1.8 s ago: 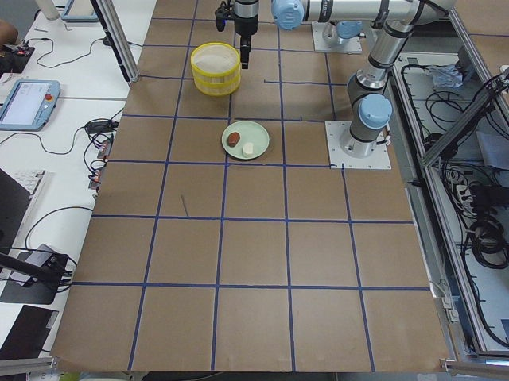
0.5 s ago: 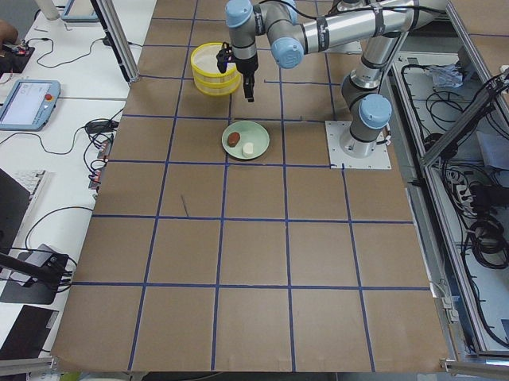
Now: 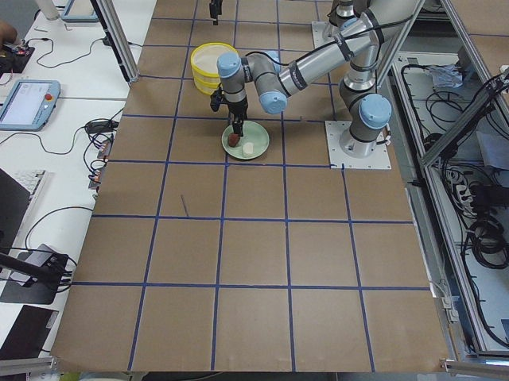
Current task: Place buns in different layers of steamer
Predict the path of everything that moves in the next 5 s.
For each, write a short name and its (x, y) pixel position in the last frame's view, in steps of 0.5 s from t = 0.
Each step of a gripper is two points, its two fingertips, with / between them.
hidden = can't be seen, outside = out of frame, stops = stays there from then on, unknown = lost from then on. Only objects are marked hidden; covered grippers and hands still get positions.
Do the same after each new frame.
white bun: (248, 148) (248, 148) (248, 148) (248, 148) (248, 148) (243, 139) (235, 113) (227, 88) (218, 67) hidden hidden
yellow steamer layer with white liner: (216, 63) (216, 63) (216, 60) (217, 56) (218, 52) (220, 31) (221, 18) (222, 15) stops
robot's left gripper: (242, 135)/(245, 119) (238, 147)/(246, 132) (240, 153)/(250, 139) (243, 154)/(250, 142) (249, 152)/(252, 146) (244, 140)/(245, 139) (234, 107)/(234, 106) (223, 75)/(223, 74) (216, 64)/(216, 63) (216, 69)/(214, 55) (211, 92)/(213, 76)
robot's right gripper: (216, 25)/(220, 15) (213, 45)/(216, 35) (215, 52)/(218, 46) (217, 51)/(218, 48) (221, 42)/(222, 41) (222, 20)/(222, 19) (222, 4)/(222, 3) stops

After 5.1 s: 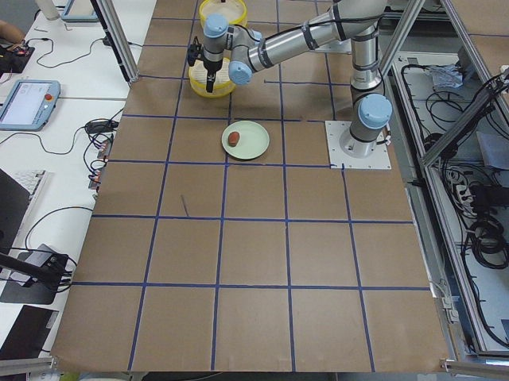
brown bun: (233, 139) (233, 139) (233, 139) (233, 139) (230, 126) (226, 108) (222, 79) (219, 70) (216, 61) (215, 56) (214, 56)
yellow steamer layer with white liner: (223, 14) (218, 29) (214, 43) (211, 56) (210, 62) stops
robot's left gripper: (211, 97)/(214, 81) (234, 145)/(239, 128) (236, 150)/(240, 133) (233, 144)/(236, 127) (232, 141)/(233, 131) (225, 123)/(226, 120) (221, 83)/(221, 81) (220, 68)/(220, 65) (215, 63)/(215, 60) (216, 65)/(214, 51) (215, 65)/(213, 46)
robot's right gripper: (223, 3)/(223, 2) (222, 13)/(222, 12) (221, 36)/(222, 35) (219, 47)/(220, 46) (218, 50)/(218, 49) (219, 52)/(219, 51) (221, 53)/(221, 52) (217, 53)/(222, 45) (218, 21)/(223, 11) outside outside

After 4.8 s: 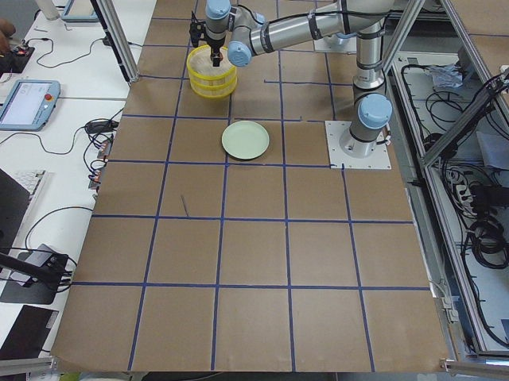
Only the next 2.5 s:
robot's left gripper: (215, 66)/(214, 47) (212, 66)/(213, 48) (212, 72)/(215, 53) (231, 72)/(233, 55) (239, 68)/(241, 51) (239, 67)/(242, 51)

